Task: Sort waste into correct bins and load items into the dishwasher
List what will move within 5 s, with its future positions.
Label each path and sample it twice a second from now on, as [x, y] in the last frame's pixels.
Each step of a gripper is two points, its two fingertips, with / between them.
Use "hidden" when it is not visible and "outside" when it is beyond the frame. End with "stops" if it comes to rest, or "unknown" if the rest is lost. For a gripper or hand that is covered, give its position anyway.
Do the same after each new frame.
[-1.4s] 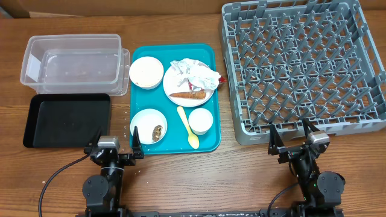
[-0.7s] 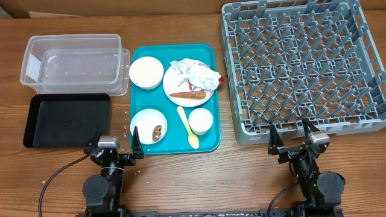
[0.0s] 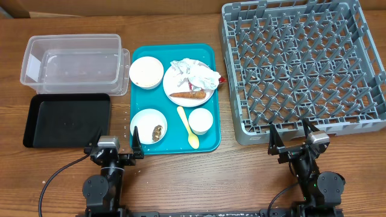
crumpled white napkin: [196, 74] [196, 74] [196, 74] [196, 74] [196, 74] [196, 74] [196, 74] [198, 75] [200, 77] [193, 68] [187, 59]
robot's left gripper: [103, 128]/[135, 127] [104, 126]/[137, 126] [104, 120]/[138, 124] [101, 92]/[138, 100] [129, 40]/[160, 46] [167, 42]/[195, 50] [176, 67]/[202, 72] [177, 63]/[203, 68] [180, 67]/[205, 72] [189, 75]/[196, 77] [191, 70]/[191, 70]
robot's right gripper: [272, 125]/[303, 118] [273, 123]/[305, 116] [278, 123]/[313, 112] [282, 108]/[320, 94] [277, 91]/[311, 84] [269, 92]/[300, 87] [268, 93]/[298, 88] stops

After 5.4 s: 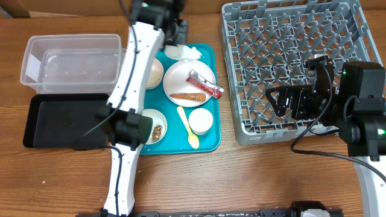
crumpled white napkin: [182, 52] [135, 47] [103, 64] [90, 71] stops
red foil wrapper: [205, 83] [205, 83] [205, 83] [205, 83] [205, 83] [205, 83] [206, 85] [206, 84] [164, 63] [115, 62] [87, 77]
robot's left gripper: [173, 39]/[173, 39] [120, 39]/[120, 39] [64, 58]/[90, 45] [94, 39]/[121, 31] [169, 52]/[194, 58] [186, 65]/[210, 71] [187, 75]/[205, 78] [194, 81]/[194, 81] [161, 46]/[161, 46] [67, 55]/[73, 51] [71, 64]/[96, 51]

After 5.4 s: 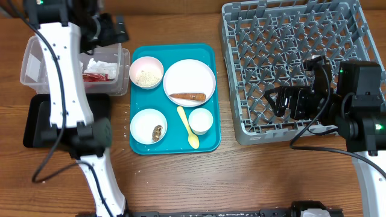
white cup: [200, 121] [200, 121] [202, 117] [203, 113] [206, 92] [212, 61] [218, 60] [222, 60] [233, 57] [281, 66] [287, 95]
robot's left gripper: [102, 47]/[133, 39] [157, 88]/[184, 93] [178, 112]/[195, 117] [187, 115]/[188, 115] [200, 83]/[200, 83] [201, 60]/[201, 60] [210, 64]/[210, 64] [211, 65]/[211, 63] [210, 67]/[211, 62] [188, 82]/[199, 80] [164, 81]/[177, 82]
robot's right gripper: [265, 94]/[294, 91] [265, 94]/[294, 91] [265, 95]/[294, 93] [265, 96]/[294, 93] [260, 81]/[286, 78] [238, 68]/[254, 58] [218, 72]/[231, 55] [221, 69]/[228, 59] [238, 64]/[246, 55] [284, 69]/[300, 73] [280, 96]/[299, 102]

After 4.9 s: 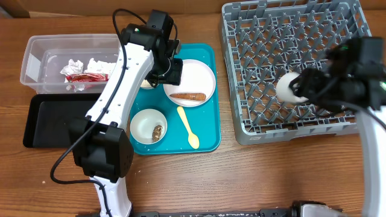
white cup: [292, 87] [276, 113] [276, 116] [276, 119] hidden [276, 119] stops
yellow spoon: [188, 128] [188, 128] [188, 128] [188, 128] [188, 128] [188, 128] [189, 128] [194, 115] [231, 91] [251, 83] [246, 100]
robot's left gripper: [166, 82]/[179, 82] [162, 80]/[175, 81] [161, 80]/[175, 81] [159, 80]/[172, 80] [139, 78]/[154, 75] [133, 76]/[148, 73] [132, 79]/[148, 76] stops
robot's right gripper: [289, 87]/[308, 94] [273, 107]/[292, 111] [270, 107]/[292, 112] [255, 91]/[278, 95] [189, 118]/[208, 114] [187, 140]/[203, 136] [192, 141]/[196, 140] [198, 128]/[199, 128] [238, 88]/[239, 88] [252, 96]/[255, 96] [237, 94]/[259, 94]

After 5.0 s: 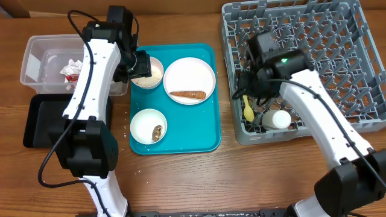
orange carrot: [188, 95] [188, 95] [188, 95] [188, 93] [186, 87] [179, 77] [139, 57] [77, 96] [74, 126] [84, 130] [83, 130]
robot's left gripper: [131, 79]/[149, 75] [162, 66]/[184, 76] [183, 82]/[195, 99] [184, 85]/[195, 101] [191, 89]/[194, 92] [183, 74]/[186, 76] [138, 38]/[143, 38] [67, 92]/[72, 89] [73, 128]/[75, 124] [71, 132]/[79, 118] [111, 94]/[125, 90]
robot's right gripper: [236, 91]/[258, 91] [233, 77]/[260, 78] [237, 81]/[267, 81] [238, 81]/[269, 81] [238, 82]/[269, 82] [238, 82]/[271, 82] [238, 82]/[270, 82] [237, 79]/[269, 79] [236, 78]/[269, 78] [236, 78]/[268, 78] [232, 76]/[264, 77]

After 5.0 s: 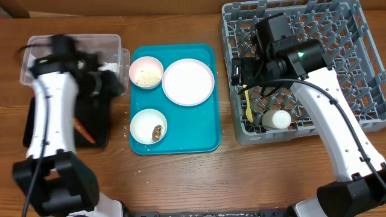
white bowl: [148, 126] [148, 126] [148, 126] [147, 125] [142, 115] [132, 96] [77, 102] [75, 106] [78, 99] [101, 89] [150, 77]
brown food scrap: [157, 133] [157, 133] [157, 133] [157, 131] [148, 122] [129, 105] [75, 107] hidden hidden hidden hidden
robot's left gripper: [111, 94]/[125, 90] [172, 101]/[182, 105] [163, 114]/[173, 115] [157, 121]/[170, 120] [163, 122]/[164, 122] [151, 98]/[152, 98] [88, 95]/[88, 95] [73, 101]/[73, 101] [76, 103]/[76, 103] [109, 85]/[109, 85] [178, 94]/[178, 94]

